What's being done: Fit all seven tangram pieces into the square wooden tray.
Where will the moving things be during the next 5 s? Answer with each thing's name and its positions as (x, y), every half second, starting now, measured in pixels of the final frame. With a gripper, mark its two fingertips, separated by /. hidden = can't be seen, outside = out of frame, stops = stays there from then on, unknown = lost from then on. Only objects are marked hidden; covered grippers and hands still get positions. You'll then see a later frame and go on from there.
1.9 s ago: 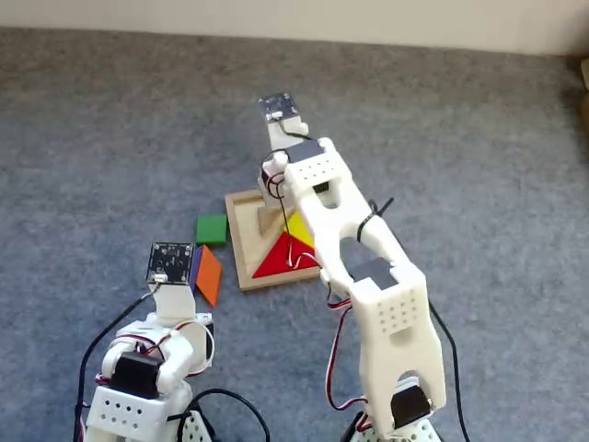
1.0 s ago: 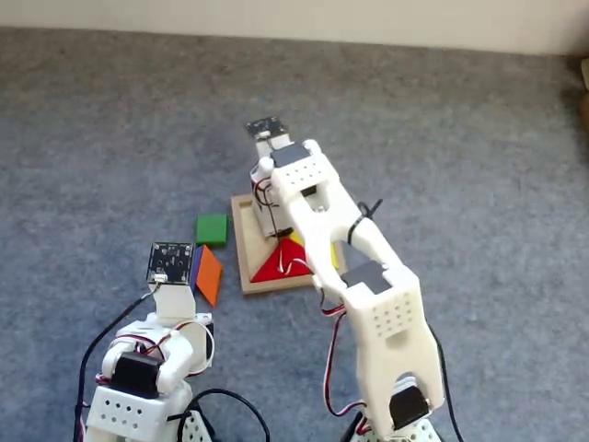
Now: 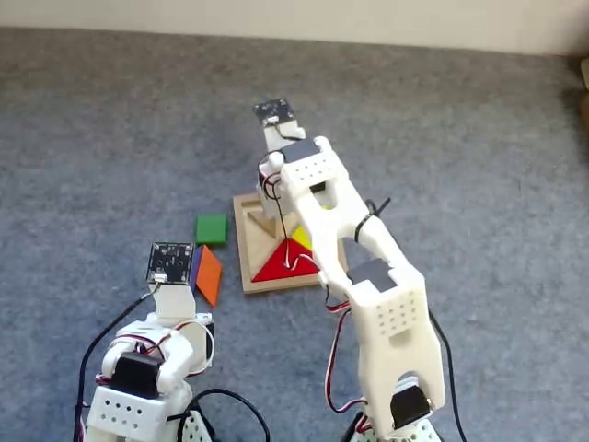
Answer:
small tan triangle: (264, 222) hidden hidden hidden (257, 252) (256, 259) (257, 272) (258, 278) stops
right gripper: (273, 218)/(282, 215) (261, 231)/(270, 228) (257, 237)/(266, 234) (259, 239)/(267, 235) (260, 240)/(268, 236) (259, 249)/(267, 245) (258, 259)/(266, 255) (284, 246)/(293, 243) (327, 250)/(339, 246) (341, 276)/(362, 271) (332, 289)/(368, 282)

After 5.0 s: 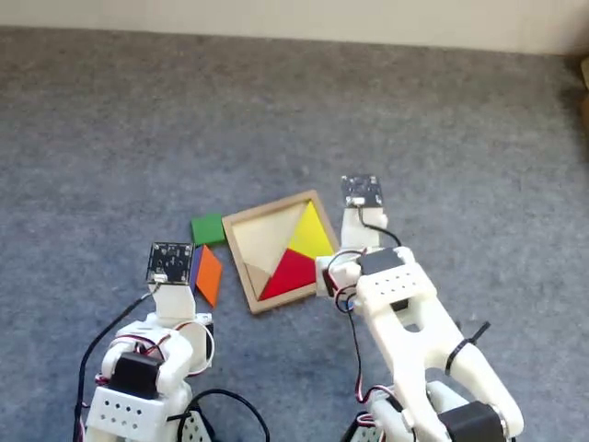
small blue triangle: (352, 289) (356, 292) (360, 294) (363, 296) (364, 296) (364, 296) (364, 296) (364, 296) (364, 296) (365, 294) hidden
right gripper: (332, 289)/(368, 282) (335, 292)/(370, 284) (337, 295)/(372, 287) (339, 296)/(374, 288) (341, 301)/(372, 292) (341, 299)/(372, 292) (340, 297)/(371, 291) (339, 295)/(370, 291) (339, 292)/(370, 289) (343, 289)/(372, 288) (335, 283)/(358, 279)

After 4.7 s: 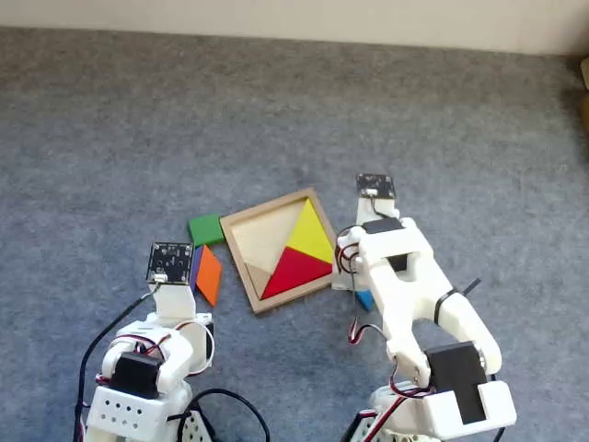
small blue triangle: (366, 294) hidden hidden hidden hidden hidden hidden (278, 228) (275, 224) stops
right gripper: (346, 288)/(373, 287) (327, 280)/(349, 273) (308, 271)/(325, 258) (291, 264)/(303, 246) (285, 263)/(293, 243) (276, 241)/(289, 223) (275, 250)/(290, 230) (275, 253)/(293, 233) (280, 236)/(301, 220) (284, 229)/(306, 212) (309, 217)/(321, 196)

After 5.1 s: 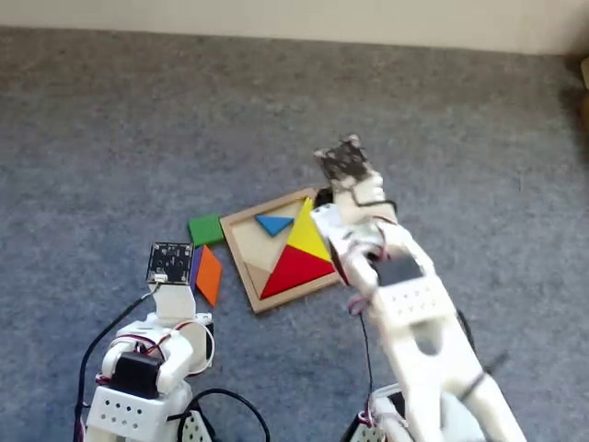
left gripper: (191, 319)/(182, 318) (191, 319)/(182, 318) (191, 319)/(182, 318) (191, 319)/(182, 318) (191, 319)/(182, 318) (191, 319)/(182, 318) (188, 313)/(179, 313) (172, 287)/(162, 287) (159, 271)/(149, 270) (179, 271)/(156, 260) (199, 265)/(164, 245)
right gripper: (315, 215)/(324, 192) (328, 249)/(338, 229) (342, 284)/(352, 266) (355, 319)/(365, 303) (355, 321)/(366, 307) (355, 324)/(366, 311) stops

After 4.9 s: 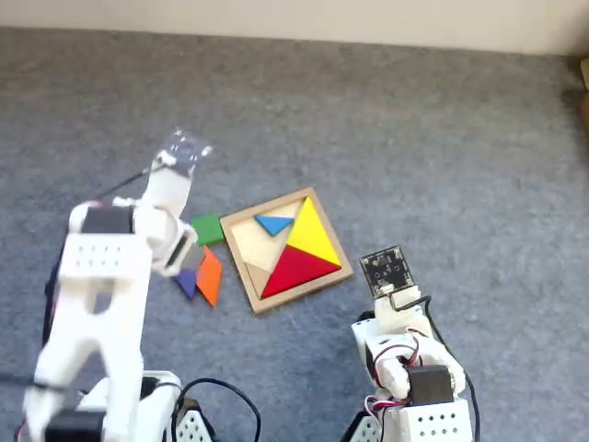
green square: (206, 230) (205, 231) (205, 231) (203, 229) (195, 218) (222, 229) (257, 246) (262, 252) stops
left gripper: (198, 266)/(163, 247) (204, 259)/(170, 239) (210, 251)/(178, 232) (214, 242)/(183, 223) (211, 229)/(180, 209) (239, 240)/(208, 220) (275, 258)/(244, 238) (282, 262)/(247, 239) (269, 257)/(243, 238) (253, 250)/(247, 243) (260, 252)/(254, 245)

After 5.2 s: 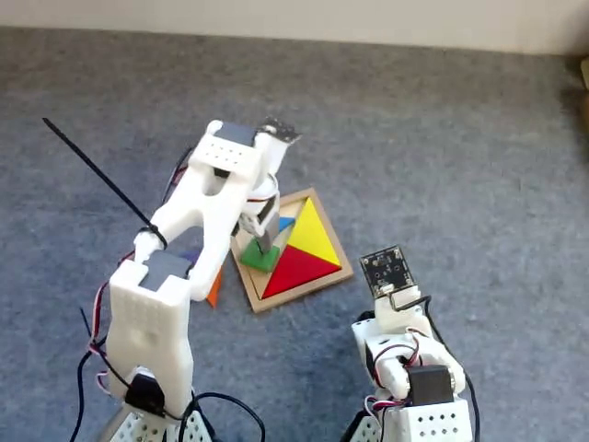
left gripper: (264, 254)/(258, 248) (257, 266)/(249, 260) (256, 278)/(248, 271) (260, 267)/(254, 261) (265, 252)/(259, 247) (270, 236)/(263, 232) (274, 222)/(267, 220) (276, 220)/(268, 218) (277, 218)/(270, 215) (267, 225)/(260, 221) (267, 229)/(259, 224)

